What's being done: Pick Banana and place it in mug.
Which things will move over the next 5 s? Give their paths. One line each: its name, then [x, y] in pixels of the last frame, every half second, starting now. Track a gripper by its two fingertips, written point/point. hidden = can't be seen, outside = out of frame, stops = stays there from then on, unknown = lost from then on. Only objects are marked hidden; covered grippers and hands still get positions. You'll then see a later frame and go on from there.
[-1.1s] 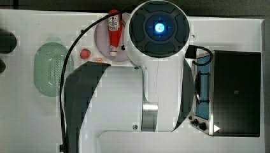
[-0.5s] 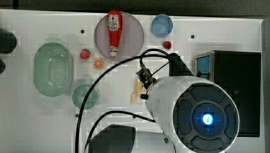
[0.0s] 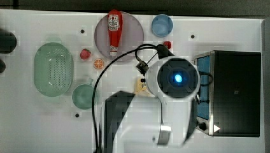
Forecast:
yellow peeled banana: [140, 89] hidden hidden hidden hidden hidden hidden [85, 91] [70, 93] [81, 95] [88, 97]
gripper: [163, 89]/[145, 72] [154, 87]/[136, 81] [151, 92]/[134, 89] [149, 95]/[134, 93] [144, 91]/[136, 90] [148, 85]/[138, 83] [142, 76]/[131, 74] [95, 85]/[83, 83] [68, 99]/[57, 96] [84, 98]/[74, 94] [94, 96]/[76, 87]

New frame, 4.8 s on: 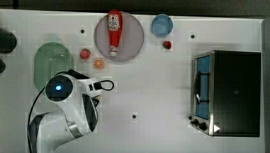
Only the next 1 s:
gripper: [93, 100]/[80, 93] [87, 90]/[68, 81] [114, 85]/[94, 70]

